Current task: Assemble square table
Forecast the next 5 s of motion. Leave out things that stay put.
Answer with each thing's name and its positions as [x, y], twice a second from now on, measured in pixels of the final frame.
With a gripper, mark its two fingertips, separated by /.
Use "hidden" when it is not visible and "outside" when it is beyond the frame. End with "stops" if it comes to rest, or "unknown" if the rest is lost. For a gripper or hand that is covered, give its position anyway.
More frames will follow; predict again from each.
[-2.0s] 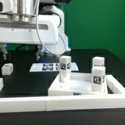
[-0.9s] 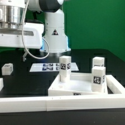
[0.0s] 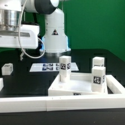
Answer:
gripper: outside/[16, 60] outside/[16, 61] outside/[17, 61] [2, 62]/[19, 61] outside/[17, 63] [1, 65]/[19, 63] outside/[15, 64] outside/[17, 64] outside/[16, 66] outside/[16, 67] outside/[15, 67]

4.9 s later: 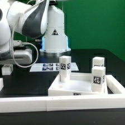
white table leg: [7, 69] [8, 69] [10, 68] [14, 60] [18, 56] [21, 58] [19, 56] [20, 52] [22, 49] [29, 46] [39, 43]
gripper: outside/[15, 67] [4, 68]/[12, 67] [5, 68]/[12, 67] [12, 56]/[19, 56] [12, 57]/[19, 56] [18, 58]/[26, 57] [12, 56]/[21, 56] [13, 53]/[22, 54] [18, 46]/[27, 47] [26, 45]/[35, 46] [38, 42]/[47, 42]

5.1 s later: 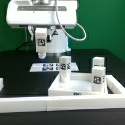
white table leg: [41, 43] [46, 47] [50, 52] [56, 56] [61, 61] [63, 65] [59, 69] [57, 72] [59, 76] stops
gripper: [36, 42]/[46, 42] [35, 43]/[45, 43] [44, 52]/[55, 52] [43, 52]/[54, 52] [49, 58]/[59, 58] [59, 65]/[69, 65] [53, 68]/[63, 68] [52, 70]/[62, 70] [53, 74]/[63, 74] [53, 74]/[63, 74] [49, 75]/[68, 75]

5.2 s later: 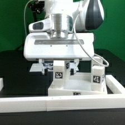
white table leg: [59, 76] [59, 76] [59, 76] [59, 76] [59, 76] [59, 76] [59, 76] [58, 76] [58, 75] [58, 75] [63, 75]
white square tabletop with legs: [79, 85] [79, 85] [79, 85] [79, 85] [79, 85] [79, 85] [79, 85] [79, 85] [79, 84] [80, 84] [85, 84]
gripper: [47, 75]/[70, 75] [47, 67]/[70, 66] [47, 67]/[70, 66] [49, 70]/[71, 66] [50, 70]/[72, 65] [47, 69]/[70, 66] [45, 70]/[68, 67] [51, 69]/[61, 68] [51, 69]/[61, 68] [53, 69]/[63, 69] [60, 68]/[68, 70]

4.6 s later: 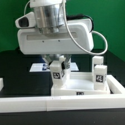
white table leg: [58, 75] [65, 75] [67, 75] [68, 76] [68, 77] stops
white square tabletop with legs: [81, 84] [86, 84] [87, 84] stops
gripper: [54, 68]/[63, 69] [62, 68]/[69, 70] [66, 68]/[70, 71] [70, 68]/[72, 71] [68, 67]/[75, 73] [62, 68]/[79, 71] [59, 70]/[82, 69] [58, 71]/[81, 68] [63, 70]/[74, 69] [64, 69]/[74, 70] [65, 70]/[72, 71]

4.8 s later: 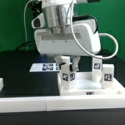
gripper: [64, 70]/[72, 71] [67, 69]/[72, 71] [65, 69]/[75, 73] [61, 70]/[80, 72] [59, 72]/[83, 72] [60, 73]/[78, 71] [62, 72]/[73, 71] [63, 72]/[73, 72] [64, 72]/[71, 73] [66, 72]/[70, 73] [63, 72]/[79, 74]

